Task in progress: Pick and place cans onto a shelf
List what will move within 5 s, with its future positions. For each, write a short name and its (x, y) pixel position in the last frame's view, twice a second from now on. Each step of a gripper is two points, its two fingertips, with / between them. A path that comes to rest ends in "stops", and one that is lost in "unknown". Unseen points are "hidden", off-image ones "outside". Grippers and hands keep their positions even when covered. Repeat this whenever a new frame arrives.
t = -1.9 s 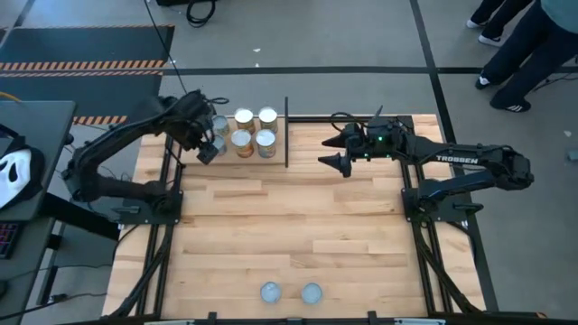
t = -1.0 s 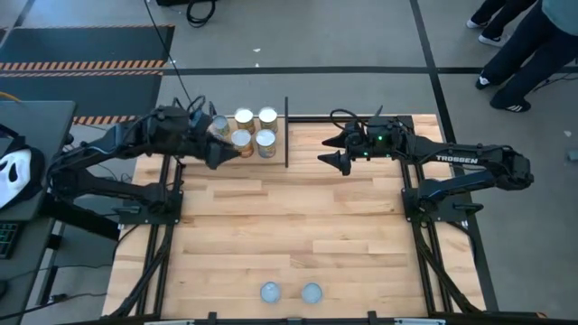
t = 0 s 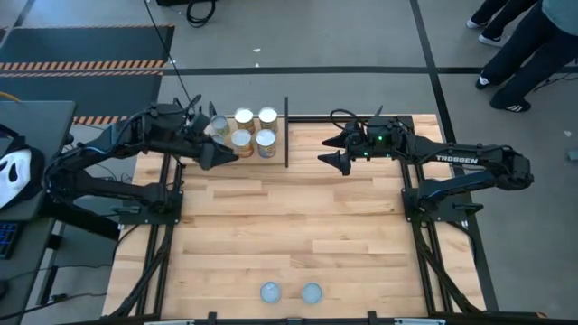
robot's left gripper: (234, 152)/(239, 157) (218, 159)/(227, 166) (213, 166)/(223, 173) (209, 177)/(219, 185) (206, 194)/(216, 204) (202, 209)/(212, 220) (196, 221)/(206, 232) (189, 236)/(197, 249) (192, 253)/(198, 269) (198, 253)/(204, 270) (206, 260)/(210, 278)

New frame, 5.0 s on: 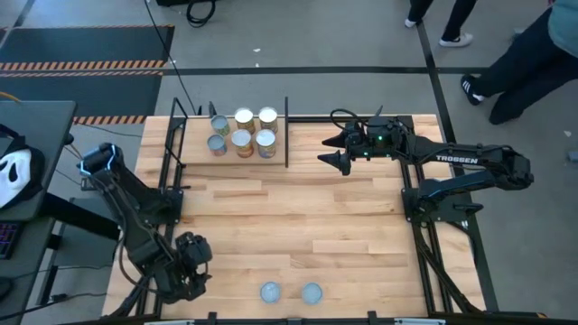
robot's left gripper: (206, 260)/(210, 278) (218, 256)/(222, 274) (231, 251)/(235, 268) (233, 250)/(238, 267) (234, 259)/(237, 277) (249, 289)/(253, 307) (266, 282)/(272, 300) (273, 271)/(283, 287) (281, 261)/(289, 278) (267, 269)/(278, 284) (269, 282)/(277, 294)

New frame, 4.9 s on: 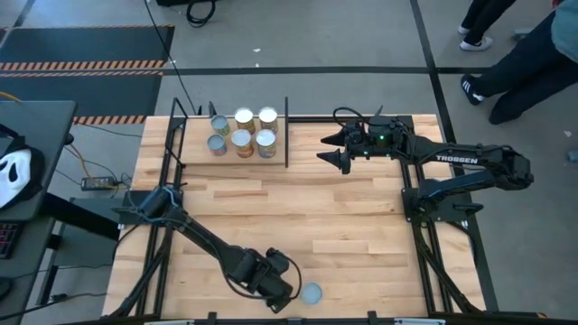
robot's left gripper: (268, 277)/(277, 290) (263, 279)/(274, 295) (264, 277)/(275, 294) (268, 272)/(274, 293) (299, 281)/(298, 304) (322, 280)/(323, 303) (312, 279)/(310, 299) (271, 283)/(274, 307) (256, 278)/(252, 303) (271, 280)/(269, 304) (278, 274)/(278, 296)

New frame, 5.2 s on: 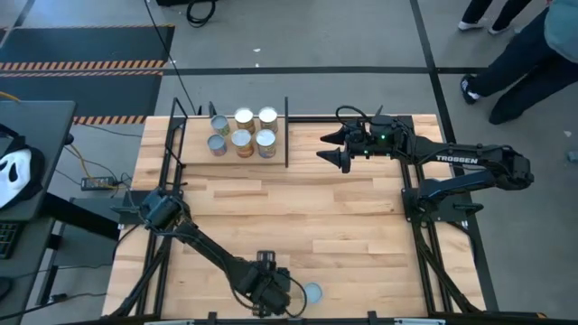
short can with orange label: hidden hidden (200, 156) (194, 151) (195, 149) (196, 148) stops
robot's left gripper: (273, 274)/(272, 292) (247, 190)/(254, 207) (198, 142)/(204, 158) (195, 142)/(197, 157) (195, 134)/(198, 149) (197, 135)/(202, 151) (198, 138)/(200, 153) (197, 134)/(200, 153) (197, 126)/(203, 145) (194, 128)/(201, 145) (192, 125)/(199, 143)

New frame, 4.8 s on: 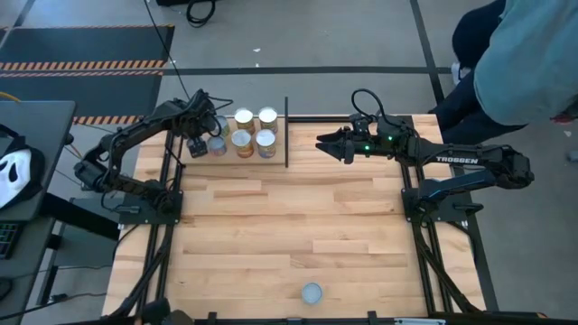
short silver-topped can: (312, 293) (312, 293) (312, 293) (312, 293) (312, 293) (312, 293) (291, 264) (282, 251) (282, 251) (283, 251) hidden
robot's left gripper: (193, 128)/(200, 145) (198, 117)/(208, 134) (252, 170)/(257, 188) (266, 241)/(267, 265) (283, 295)/(278, 320) (275, 300)/outside (261, 287)/(264, 311) (255, 259)/(260, 280) (254, 266)/(257, 277) (268, 252)/(275, 274) (279, 249)/(288, 271)
robot's right gripper: (316, 144)/(317, 137) (317, 142)/(318, 134) (321, 125)/(323, 114) (330, 230)/(323, 208) (340, 282)/(335, 258) (327, 295)/(323, 272) (290, 263)/(292, 241) (315, 243)/(316, 219) (326, 235)/(327, 211) (324, 241)/(326, 217) (330, 250)/(330, 225)

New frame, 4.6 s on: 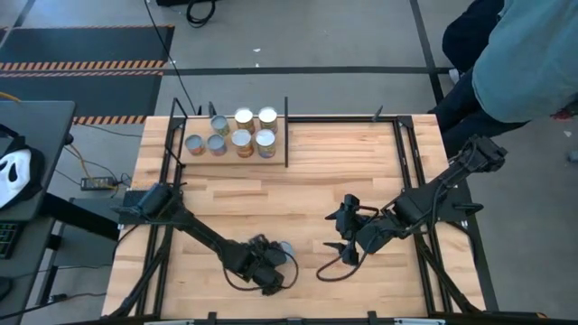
short silver-topped can: (284, 251) hidden hidden hidden hidden hidden hidden (197, 114) (196, 119) stops
robot's left gripper: (271, 251)/(280, 273) (284, 252)/(291, 275) (288, 246)/(293, 270) (291, 252)/(295, 275) (290, 254)/(296, 273) (274, 217)/(277, 235) (232, 128)/(239, 143) (200, 107)/(206, 120) (194, 112)/(203, 123) (199, 111)/(205, 124) (196, 117)/(204, 129)
robot's right gripper: (324, 243)/(326, 219) (333, 252)/(332, 227) (318, 257)/(318, 236) (299, 260)/(302, 239) (314, 280)/(317, 259) (327, 245)/(328, 222) (327, 172)/(328, 152) (333, 153)/(335, 135) (332, 142)/(337, 126) (334, 144)/(340, 127) (338, 145)/(343, 128)

